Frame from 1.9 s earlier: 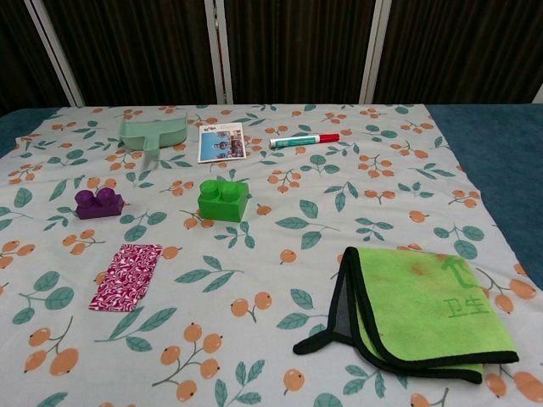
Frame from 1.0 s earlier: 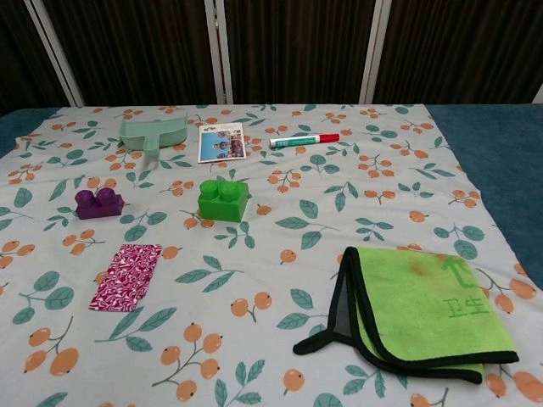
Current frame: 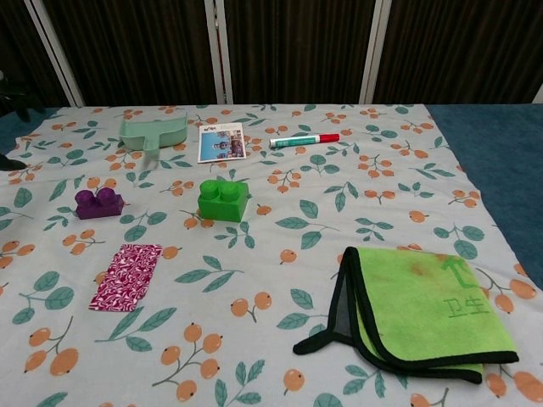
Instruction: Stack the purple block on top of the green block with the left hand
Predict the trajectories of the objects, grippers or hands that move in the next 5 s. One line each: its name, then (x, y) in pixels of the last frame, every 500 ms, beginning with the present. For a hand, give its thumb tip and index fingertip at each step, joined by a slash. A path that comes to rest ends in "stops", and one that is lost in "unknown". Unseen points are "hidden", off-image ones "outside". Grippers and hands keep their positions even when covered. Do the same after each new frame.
purple block: (99, 203) (99, 203) (99, 203) (99, 203) (99, 203) (99, 203) (100, 204) (100, 205) (97, 208) (93, 210) (85, 210)
left robot hand: (25, 166)/(42, 111) (61, 186)/(77, 136) (70, 203)/(85, 155) (81, 219)/(96, 175) (87, 230)/(100, 187) (95, 227)/(107, 187) (101, 226)/(112, 192) (106, 225)/(114, 195) (104, 227)/(111, 199) (97, 227)/(106, 202) (92, 225)/(98, 201)

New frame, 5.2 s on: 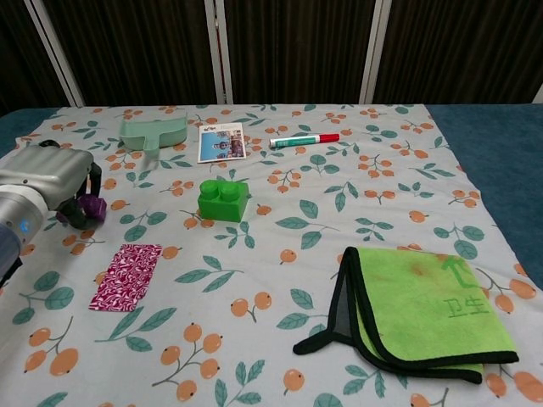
purple block: (81, 209) (114, 171) (151, 133) (173, 139) (203, 157) (221, 169) (223, 174) (219, 176) (218, 177) (215, 181) (211, 184)
left robot hand: (91, 223)/(94, 199) (127, 185)/(127, 160) (164, 148)/(166, 121) (186, 154)/(189, 127) (214, 172)/(218, 146) (229, 184)/(235, 159) (230, 189)/(237, 164) (225, 191)/(232, 166) (223, 193)/(231, 168) (221, 197)/(228, 173) (216, 201)/(225, 176)

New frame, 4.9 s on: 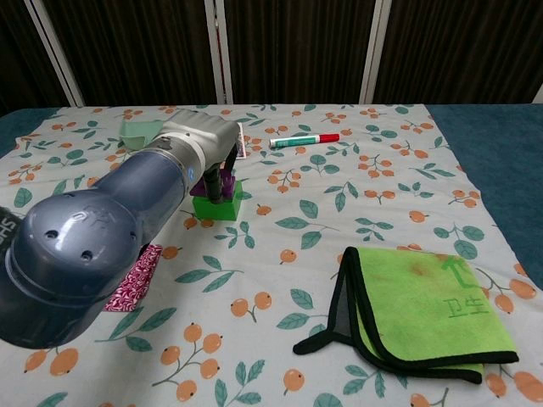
purple block: (212, 183) (209, 186) (204, 187) (202, 187) (200, 187) (200, 187) (202, 180) stops
green block: (217, 199) (213, 199) (208, 199) (205, 198) (204, 198) (204, 198) (206, 192) stops
left robot hand: (217, 200)/(226, 176) (213, 203)/(221, 178) (207, 205)/(216, 180) (204, 206)/(214, 180) (200, 208)/(212, 181) (201, 206)/(213, 180) (195, 193)/(216, 157) (178, 179)/(210, 125) (165, 203)/(201, 152) (162, 208)/(199, 158) (162, 213)/(201, 159)

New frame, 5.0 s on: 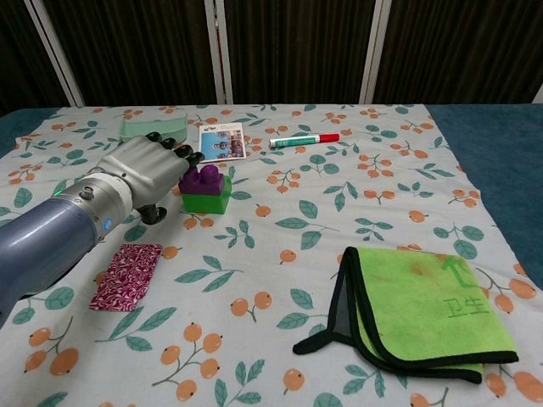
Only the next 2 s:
left robot hand: (162, 213)/(201, 159) (166, 205)/(206, 150) (179, 186)/(220, 127) (70, 154)/(118, 80) outside

